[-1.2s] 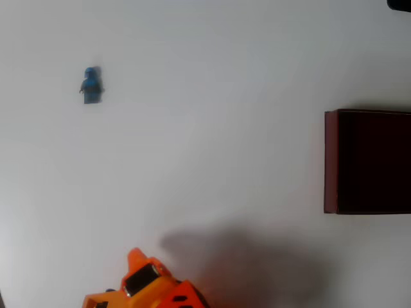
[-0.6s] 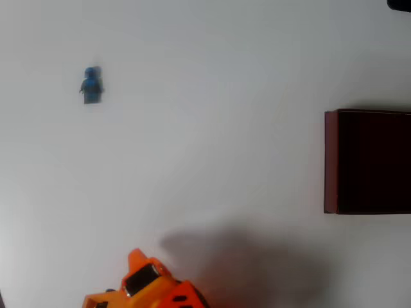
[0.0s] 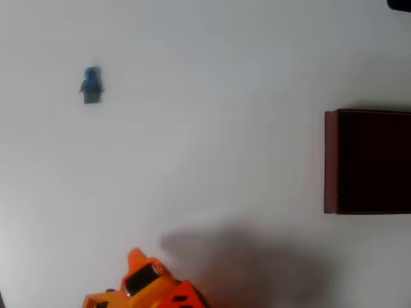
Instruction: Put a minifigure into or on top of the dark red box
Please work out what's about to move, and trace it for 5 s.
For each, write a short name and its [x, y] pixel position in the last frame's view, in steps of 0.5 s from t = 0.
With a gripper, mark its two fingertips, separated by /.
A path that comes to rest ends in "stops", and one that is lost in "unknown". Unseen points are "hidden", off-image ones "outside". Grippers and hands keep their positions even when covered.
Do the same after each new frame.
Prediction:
gripper: [137, 252]/[137, 252] [133, 247]/[138, 241] [117, 241]/[145, 239] [95, 191]/[123, 192] [81, 160]/[111, 163] [75, 138]/[104, 139] [77, 113]/[106, 112] [78, 102]/[107, 101] [78, 101]/[105, 101] [77, 101]/[101, 100] [78, 100]/[87, 100]

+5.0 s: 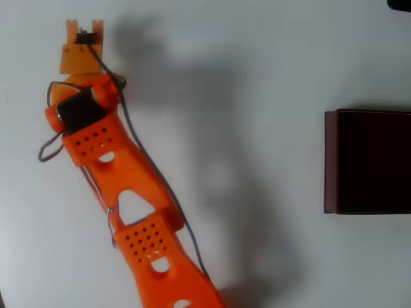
gripper: [78, 100]/[87, 100] [88, 97]/[95, 95] [208, 87]/[214, 81] [361, 180]/[368, 178] [360, 177]/[373, 173] [314, 179]/[332, 165] [154, 207]/[154, 207] [141, 222]/[141, 222] [144, 247]/[144, 247] stops

